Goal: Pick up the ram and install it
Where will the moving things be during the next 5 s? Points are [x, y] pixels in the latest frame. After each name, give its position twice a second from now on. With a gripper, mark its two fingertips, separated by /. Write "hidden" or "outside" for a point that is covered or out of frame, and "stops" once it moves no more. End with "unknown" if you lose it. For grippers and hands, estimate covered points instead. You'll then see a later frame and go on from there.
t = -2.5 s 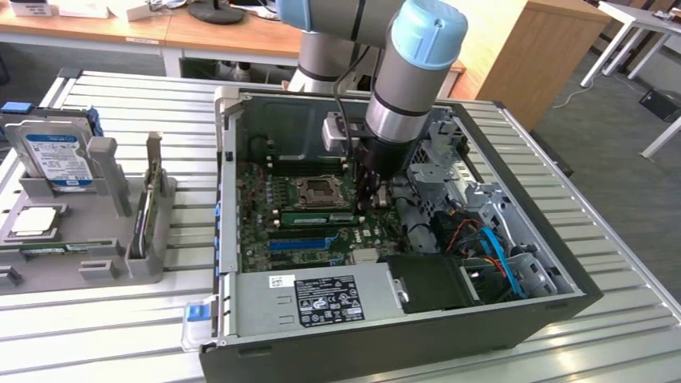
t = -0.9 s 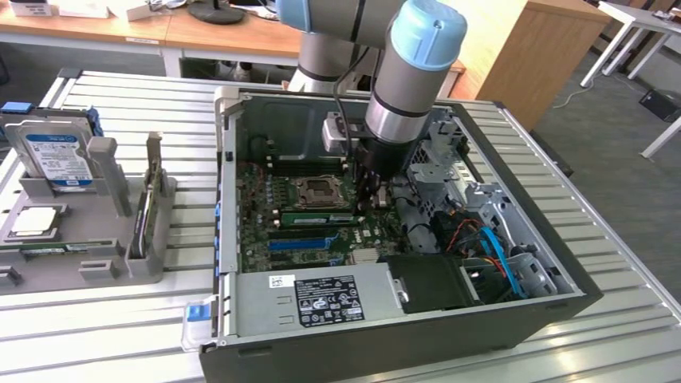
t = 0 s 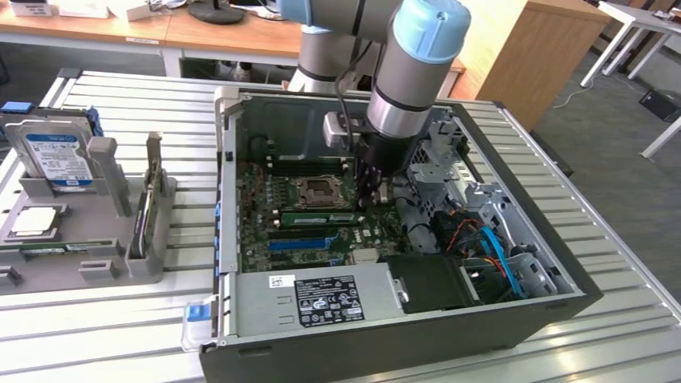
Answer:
black robot gripper: [363, 210]/[362, 206] [364, 206]/[362, 203] [365, 203]/[364, 200] [365, 202]/[364, 198] [362, 201]/[361, 198] [355, 201]/[354, 198] [346, 202]/[345, 199] [338, 203]/[337, 200] [331, 205]/[331, 201] [325, 205]/[325, 202] [319, 206]/[319, 203]

